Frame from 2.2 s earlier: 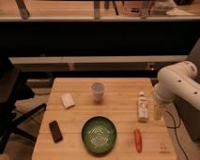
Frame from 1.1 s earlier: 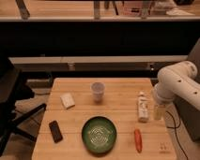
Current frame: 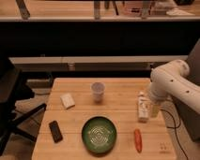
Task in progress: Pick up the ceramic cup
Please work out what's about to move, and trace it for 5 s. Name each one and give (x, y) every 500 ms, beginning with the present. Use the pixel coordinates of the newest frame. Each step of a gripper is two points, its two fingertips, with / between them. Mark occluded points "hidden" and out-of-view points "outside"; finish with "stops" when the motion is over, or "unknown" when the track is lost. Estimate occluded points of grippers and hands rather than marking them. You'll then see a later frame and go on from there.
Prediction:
robot's right gripper: (152, 114)/(146, 92) (145, 110)/(138, 89) (137, 107)/(129, 85) (134, 104)/(124, 84) (132, 102)/(120, 82) (127, 100)/(115, 81) (123, 98)/(109, 81) (120, 97)/(105, 81) (118, 96)/(102, 80) (116, 95)/(100, 80) (113, 95)/(98, 81)

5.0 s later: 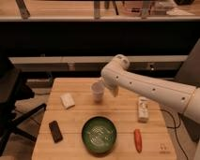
robot's right gripper: (113, 95)/(98, 81) (111, 96)/(96, 83) (110, 97)/(94, 85) (110, 99)/(95, 87) (111, 99)/(96, 87) (112, 99)/(96, 87) (113, 99)/(97, 88) (114, 99)/(98, 88) stops

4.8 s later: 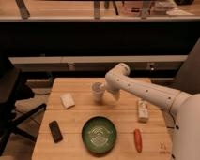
pale lavender cup: (98, 92) (99, 92) (100, 91) (101, 91) (101, 91) (102, 91) (103, 91) (103, 90) (104, 90) stops
robot's right gripper: (115, 99)/(100, 88) (116, 99)/(100, 88) (116, 99)/(101, 88) (117, 98)/(101, 88) (118, 98)/(102, 88) (119, 98)/(103, 88) (119, 98)/(104, 88) (120, 98)/(105, 88) (121, 98)/(105, 88) stops

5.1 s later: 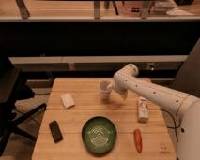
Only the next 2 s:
pale lavender cup: (105, 90) (106, 90) (107, 90) (108, 90) (109, 90)
robot's right gripper: (123, 98)/(107, 88) (124, 98)/(108, 88) (125, 98)/(109, 88) (126, 98)/(110, 88) (126, 98)/(111, 88)

